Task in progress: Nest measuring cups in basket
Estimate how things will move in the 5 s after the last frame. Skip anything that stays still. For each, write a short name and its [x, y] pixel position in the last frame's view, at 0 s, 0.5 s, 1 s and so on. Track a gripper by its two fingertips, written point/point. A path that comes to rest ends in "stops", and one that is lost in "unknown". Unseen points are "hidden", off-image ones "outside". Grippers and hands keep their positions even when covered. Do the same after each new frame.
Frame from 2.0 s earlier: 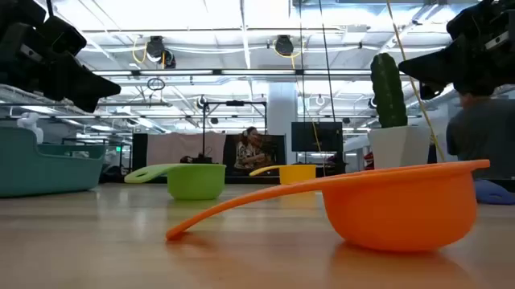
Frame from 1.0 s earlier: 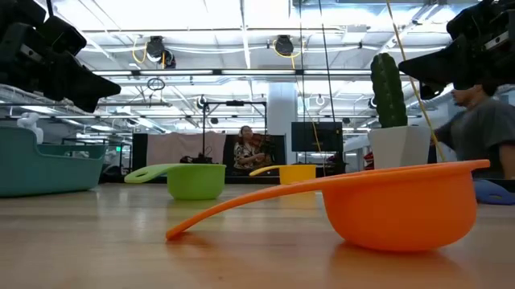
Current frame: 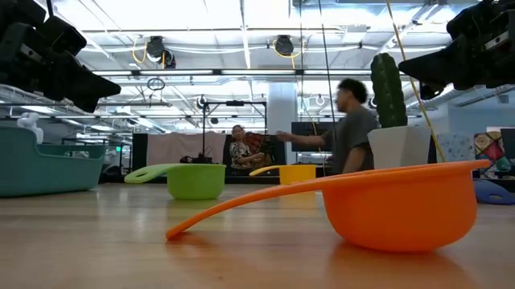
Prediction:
robot's left gripper: [120, 91]/[118, 90] [120, 91]/[118, 90] [120, 91]/[118, 90] [125, 66]/[123, 65] [123, 20]/[122, 19] [133, 27]/[131, 22] [172, 11]/outside [150, 38]/[146, 26] [126, 33]/[125, 21] outside outside
robot's right gripper: [403, 77]/[403, 77] [403, 77]/[403, 77] [403, 77]/[403, 77] [402, 66]/[402, 66] [406, 21]/[406, 21] outside outside [383, 4]/[379, 14] [367, 31]/[366, 34] [368, 47]/[368, 47] [368, 49]/[368, 49]

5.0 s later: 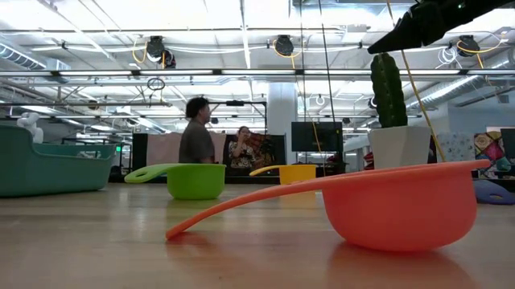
pink measuring cup: hidden hidden hidden hidden hidden hidden hidden [20, 148] [151, 96] [194, 110] [172, 143]
robot's left gripper: outside outside outside outside outside outside outside outside [183, 105]/[184, 105] [224, 115]/[224, 115] [185, 157]/[185, 157]
robot's right gripper: [368, 49]/[368, 49] [368, 49]/[368, 49] [372, 56]/[370, 54] [372, 56]/[371, 56] [375, 62]/[374, 61] stops

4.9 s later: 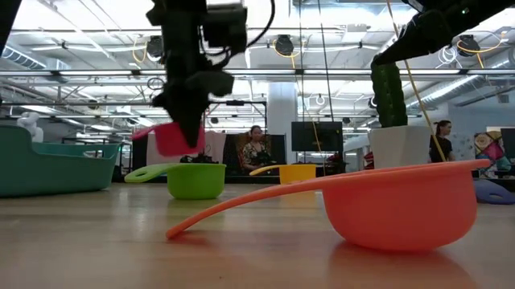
pink measuring cup: [176, 138] [156, 161] [169, 161] [172, 171] [193, 172] [198, 172] stops
robot's left gripper: [191, 149]/[191, 149] [170, 172]/[171, 172] [187, 170]/[188, 170] [186, 171]/[192, 169] [223, 141]/[230, 137] [243, 111]/[248, 106] [297, 13]/[302, 6] outside outside outside outside
robot's right gripper: [374, 61]/[374, 61] [374, 61]/[373, 61] [374, 62]/[374, 62] [374, 62]/[374, 62] [373, 61]/[373, 62] [420, 77]/[403, 85] [441, 60]/[411, 73] outside/[487, 73] outside outside outside

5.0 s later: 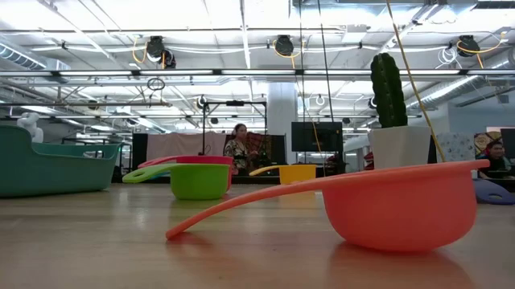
blue measuring cup: hidden hidden hidden hidden [452, 64] [356, 72] [239, 84] [203, 106] [197, 131] [197, 131] [201, 156]
robot's right gripper: outside outside outside outside outside [315, 71]/[316, 73] [249, 84]/[250, 85] [231, 114]/[232, 115] [224, 120]/[224, 120] [226, 121]/[226, 122] [227, 139]/[236, 144]

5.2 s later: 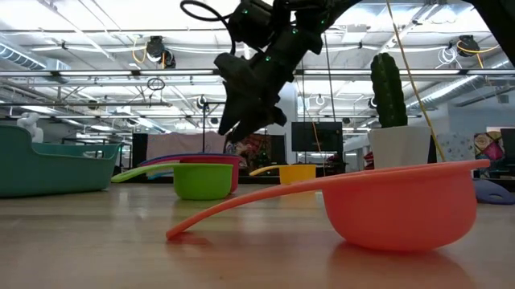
robot's left gripper: outside outside [221, 22]/[220, 20] [248, 69]/[246, 70] [281, 135]/[279, 140] [300, 139]/[299, 145] [291, 151]/[290, 155] [296, 158]/[294, 160] [298, 165]/[297, 169] [305, 159]/[304, 164] [304, 175]/[302, 179]
robot's right gripper: [220, 134]/[231, 142] [255, 106]/[263, 110] [331, 84]/[334, 89] [399, 70]/[392, 75] [444, 41]/[434, 53] outside outside outside outside outside outside

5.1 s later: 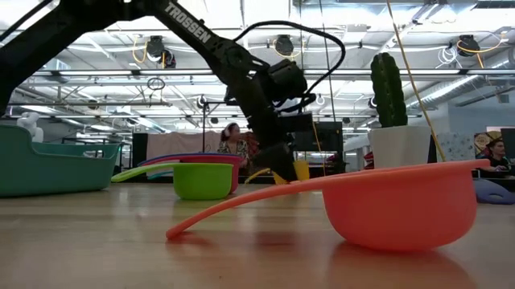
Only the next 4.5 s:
yellow measuring cup: [288, 174] [273, 160] [258, 100] [231, 98] [215, 121] [209, 133] [200, 145] [201, 147] [203, 141] [210, 134]
robot's left gripper: [301, 179]/[300, 182] [283, 170]/[283, 170] [283, 94]/[284, 94] [245, 104]/[245, 104] [227, 141]/[227, 141] [228, 139]/[228, 139] [209, 165]/[210, 165] [213, 165]/[214, 165] [211, 157]/[211, 157] [219, 146]/[219, 146]

